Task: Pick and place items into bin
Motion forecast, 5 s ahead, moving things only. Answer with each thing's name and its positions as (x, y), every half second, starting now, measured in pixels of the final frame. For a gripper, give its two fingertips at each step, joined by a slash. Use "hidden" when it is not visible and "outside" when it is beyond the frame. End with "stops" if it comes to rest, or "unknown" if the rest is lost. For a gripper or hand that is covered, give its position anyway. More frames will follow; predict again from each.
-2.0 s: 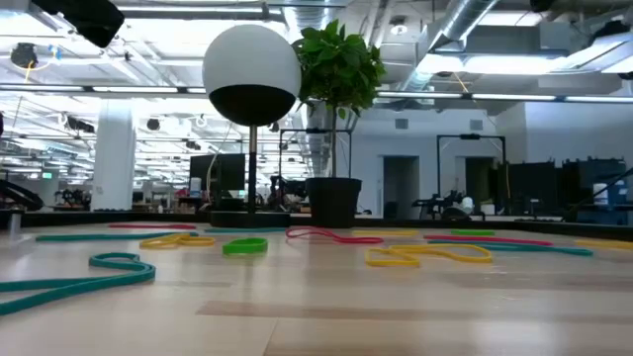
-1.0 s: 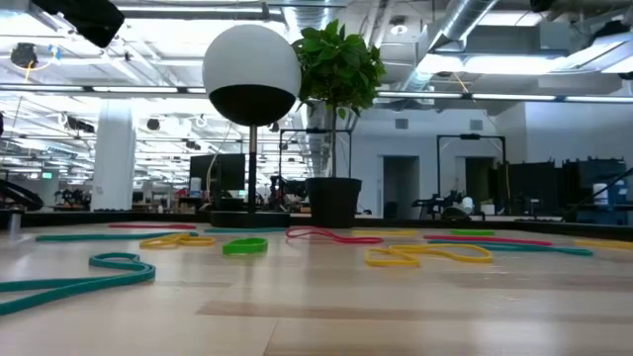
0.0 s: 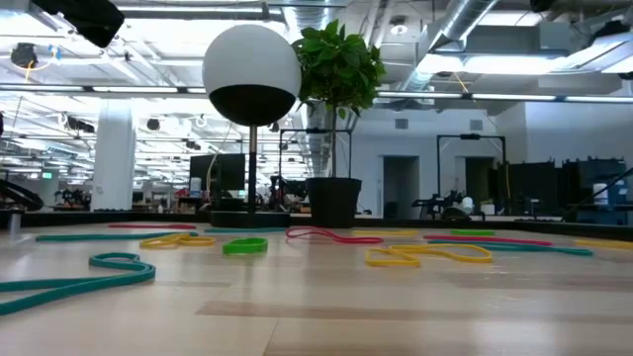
robot's left gripper: (124, 23)/(123, 23) (124, 23)/(124, 23) (124, 23)/(124, 23) (124, 23)/(124, 23) (129, 28)/(129, 28) outside outside (238, 43)/(238, 43) (261, 66)/(261, 66) (260, 69)/(260, 69) (261, 74)/(261, 74)
robot's right gripper: outside outside outside outside outside outside outside outside (493, 90)/(493, 90) (471, 121)/(471, 121) (470, 160)/(470, 160)

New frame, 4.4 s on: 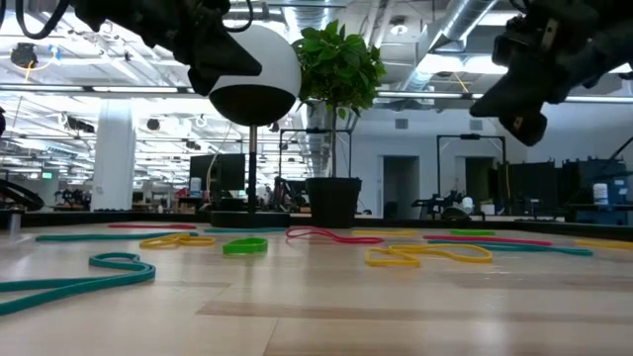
red rubber band: (152, 226) (152, 226) (152, 226) (152, 226) (152, 226) (152, 226) (152, 226) (152, 226) (152, 226) (155, 226) (172, 222)
robot's left gripper: (260, 69)/(260, 69) (261, 72)/(261, 72) (259, 80)/(259, 80) (253, 93)/(254, 90) (247, 102)/(248, 98) (206, 146)/(208, 142) (191, 173)/(195, 174) (180, 194)/(185, 194) (156, 223)/(160, 225) (167, 225)/(172, 228) (174, 224)/(174, 224)
robot's right gripper: (471, 114)/(471, 114) (470, 152)/(470, 152) (459, 177)/(459, 177) (451, 170)/(451, 170) (450, 169)/(451, 172) (447, 169)/(448, 172) (446, 170)/(447, 173) (441, 166)/(442, 169) (439, 168)/(442, 170) (439, 168)/(442, 171) (451, 214)/(453, 214)

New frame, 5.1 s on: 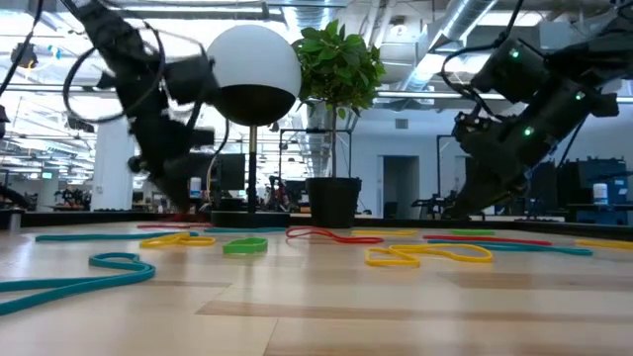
red rubber band: (176, 222) (181, 226) (184, 228) (184, 228) (184, 228) (185, 228) (187, 228) (186, 221) (157, 168) (35, 25) hidden
robot's left gripper: (188, 211)/(188, 211) (191, 71)/(191, 71) (184, 119)/(185, 119) (183, 191)/(192, 194) (189, 209)/(197, 212) (201, 229)/(209, 232) (202, 237)/(208, 239) (205, 234)/(205, 234) (192, 126)/(192, 126) outside outside
robot's right gripper: (452, 218)/(455, 219) (436, 182)/(439, 184) (432, 175)/(434, 178) stops

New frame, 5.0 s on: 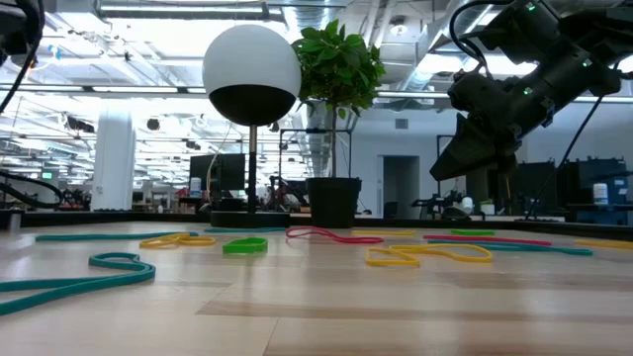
robot's left gripper: outside outside outside outside outside outside outside (164, 14)/(168, 10) (207, 88)/(213, 88) (232, 164)/(237, 164) (251, 177)/(256, 175)

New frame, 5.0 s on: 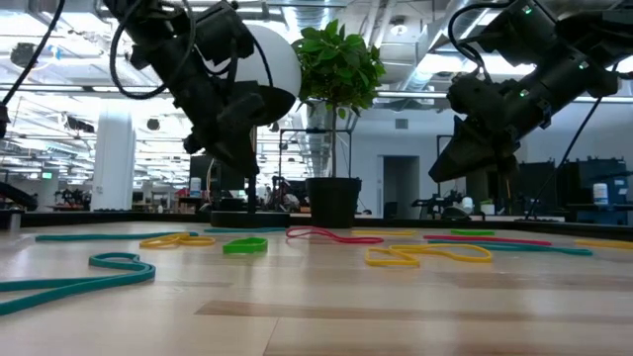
teal rubber band: (245, 229) (245, 229) (245, 229) (245, 229) (245, 229) (245, 229) (245, 229) (238, 135) hidden hidden hidden
robot's left gripper: (251, 177)/(256, 175) (244, 191)/(249, 189) (254, 183)/(260, 181) (266, 227)/(272, 227) (264, 226)/(271, 227) (257, 233)/(264, 233) (267, 229)/(267, 229) (248, 88)/(248, 88) outside outside outside

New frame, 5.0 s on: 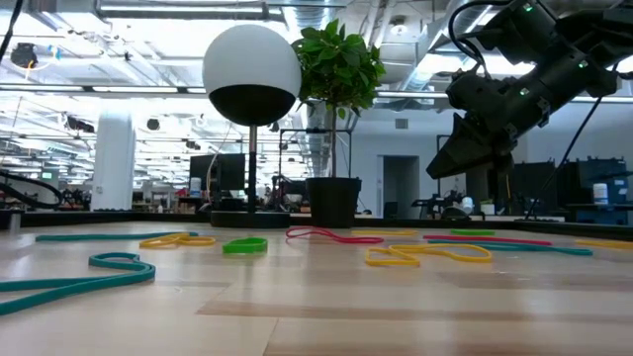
robot's left gripper: outside (94, 68)/(93, 67) (133, 139)/(128, 141) (151, 139)/(144, 139) (189, 81)/(187, 77) (167, 128)/(163, 127) (168, 143)/(163, 143) (169, 143)/(164, 143) (170, 140)/(165, 137) (186, 127)/(181, 123) (192, 123)/(187, 118)
robot's right gripper: (428, 173)/(430, 176) (428, 172)/(430, 176) (427, 172)/(430, 175) (406, 96)/(405, 101) (356, 117)/(356, 122) (307, 184)/(313, 187) (303, 232)/(311, 231) (327, 221)/(333, 218) (444, 196)/(446, 191) (482, 217)/(483, 214) (467, 236)/(469, 233)

